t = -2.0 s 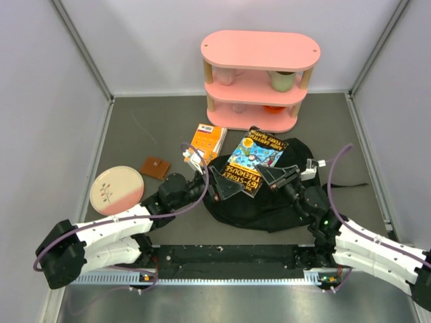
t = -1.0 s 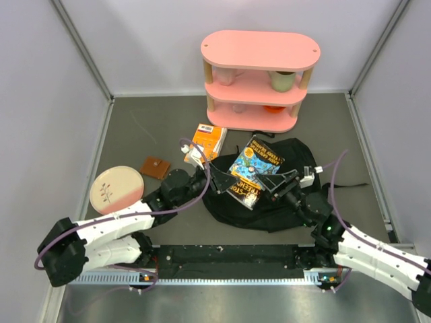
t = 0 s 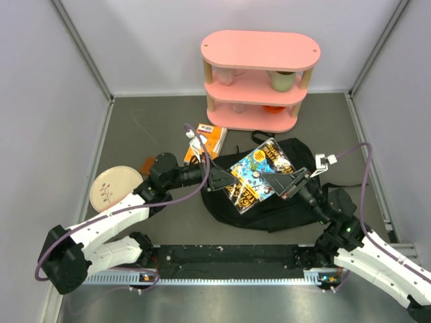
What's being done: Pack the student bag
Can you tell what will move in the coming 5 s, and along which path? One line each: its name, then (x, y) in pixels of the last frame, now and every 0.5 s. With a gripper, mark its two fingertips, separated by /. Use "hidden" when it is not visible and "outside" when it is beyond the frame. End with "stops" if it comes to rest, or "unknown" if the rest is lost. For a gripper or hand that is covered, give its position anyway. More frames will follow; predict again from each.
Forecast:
black and blue Treehouse book: (259, 176) (259, 172) (253, 172) (224, 174) (195, 177) (170, 180) (169, 184) (169, 188) (177, 188) (199, 187) (221, 187)
robot's left gripper: (238, 179)/(239, 180) (232, 187)/(237, 188) (234, 180)/(238, 181) (237, 179)/(237, 179) (203, 176)/(205, 175) (161, 189)/(164, 188) (156, 195)/(159, 194) (160, 196)/(163, 195) (169, 193)/(172, 193) (189, 192)/(192, 192) (208, 193)/(209, 193)
robot's right gripper: (263, 172)/(264, 172) (265, 169)/(266, 170) (259, 168)/(259, 170) (256, 171)/(255, 173) (256, 173)/(263, 179) (225, 189)/(234, 190) (207, 198)/(213, 199) (209, 198)/(209, 198) (218, 186)/(218, 186) (244, 175)/(244, 175) (244, 173)/(244, 173)

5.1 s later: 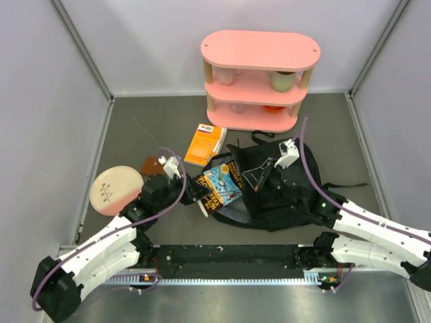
black and blue Treehouse book: (224, 186) (236, 182) (249, 186) (246, 188) (246, 188) (246, 188) (248, 189) (258, 189) hidden hidden (272, 193)
black backpack: (265, 186) (269, 185) (281, 187) (281, 187) (281, 187) (281, 187) (280, 186) (274, 187) stops
robot's left gripper: (209, 191)/(211, 190) (224, 186)/(225, 185) (233, 189)/(234, 188) (231, 192)/(232, 191) (231, 192)/(233, 191) (232, 192)/(233, 191) (233, 191)/(234, 190) (241, 194)/(242, 193) (264, 191)/(265, 190) (269, 193)/(273, 189) (258, 198)/(268, 192)
robot's right gripper: (244, 173)/(244, 173) (244, 169)/(244, 169) (246, 168)/(251, 168) (236, 176)/(253, 171) (236, 190)/(252, 183) (244, 187)/(249, 185) (257, 171)/(257, 170) (247, 173)/(248, 173) (243, 172)/(244, 172) (245, 171)/(246, 171) (248, 169)/(249, 169)

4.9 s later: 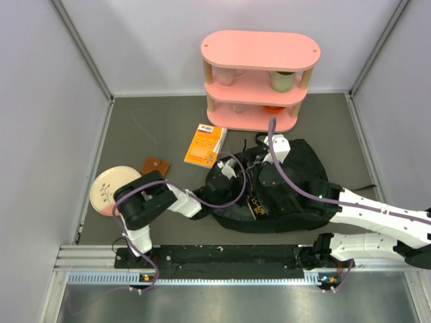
black and blue Treehouse book: (273, 193) (272, 194) (278, 193) (279, 189) (279, 186) hidden hidden hidden hidden hidden hidden
robot's left gripper: (259, 197)/(268, 191) (247, 201)/(262, 195) (256, 202)/(257, 202) (261, 197)/(271, 193) (233, 200)/(248, 196) (178, 165)/(197, 159) (171, 149)/(189, 141) (177, 143)/(194, 135) (186, 153)/(200, 146) stops
robot's right gripper: (248, 169)/(249, 169) (249, 169)/(249, 168) (249, 169)/(249, 168) (249, 168)/(250, 168) (252, 168)/(253, 167) (229, 186)/(247, 181) (224, 147)/(243, 149) (210, 141)/(227, 145) (209, 153)/(225, 157) (210, 157)/(219, 160) (214, 159)/(217, 160)

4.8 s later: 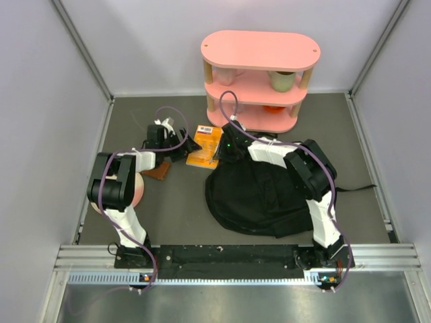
orange paperback book: (205, 147) (204, 148) (204, 148) (203, 147) (199, 143) (203, 141) (209, 151) (213, 157) (217, 171) (220, 190) (226, 198)
robot's left gripper: (189, 155)/(201, 148) (189, 157)/(200, 150) (188, 157)/(200, 150) (188, 158)/(200, 151) (179, 148)/(194, 141) (177, 160)/(190, 153) (196, 158)/(202, 154) (207, 160)/(207, 160) (207, 172)/(208, 172) (211, 190)/(211, 190) (216, 199)/(216, 200)
robot's right gripper: (213, 158)/(217, 160) (211, 159)/(216, 160) (208, 155)/(213, 157) (210, 155)/(210, 156) (206, 154)/(207, 154) (214, 151)/(215, 151) (222, 166)/(222, 166) (224, 170)/(224, 170) (240, 170)/(255, 170) (242, 169)/(260, 162) (237, 183)/(241, 178)

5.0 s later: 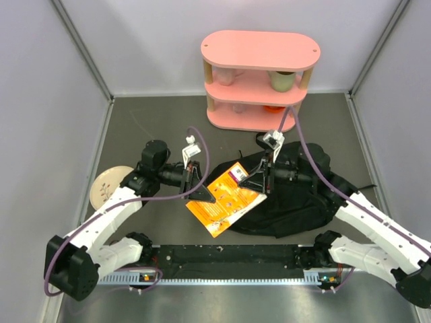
orange paperback book: (227, 199) (230, 199) (228, 190) (234, 175) (235, 170) (230, 167) (181, 172) (164, 177) (165, 178) (169, 177) (174, 176)
robot's left gripper: (216, 199)/(216, 200) (220, 182)/(222, 186) (218, 172)/(220, 177) (219, 175)/(220, 181) (219, 176)/(219, 178) (216, 174)/(216, 174) (175, 179)/(176, 178) (160, 185)/(161, 184) (160, 187)/(162, 186) (161, 187)/(163, 186) (165, 187)/(167, 186)
robot's right gripper: (238, 183)/(240, 180) (242, 184)/(243, 184) (244, 176)/(245, 176) (254, 165)/(255, 165) (256, 161)/(257, 160) (253, 162)/(259, 164) (251, 180)/(264, 181) (213, 201)/(226, 197) (207, 201)/(216, 198) (215, 202)/(218, 201) (221, 189)/(221, 189)

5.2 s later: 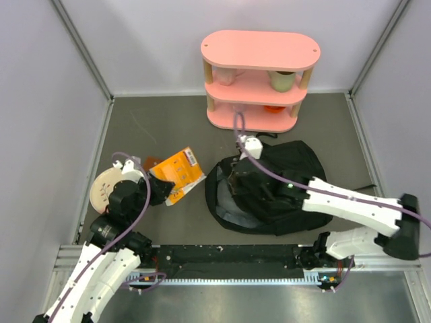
orange paperback book: (176, 176) (199, 183) (217, 188) (228, 188) (249, 184) (259, 184) (265, 186) (271, 188) (271, 188) (277, 185) hidden
robot's left gripper: (171, 184)/(173, 183) (196, 184)/(198, 184) (205, 199)/(206, 198) (216, 194)/(217, 193) (237, 193)/(238, 192) (268, 192)/(269, 191) (271, 192)/(274, 188) (258, 197)/(268, 189) (248, 200)/(259, 194) (261, 195)/(261, 194) (263, 196)/(270, 191)
robot's right gripper: (230, 179)/(230, 179) (260, 167)/(261, 167) (253, 165)/(254, 165) (246, 168)/(246, 168) (241, 170)/(242, 170) (245, 169)/(245, 168) stops

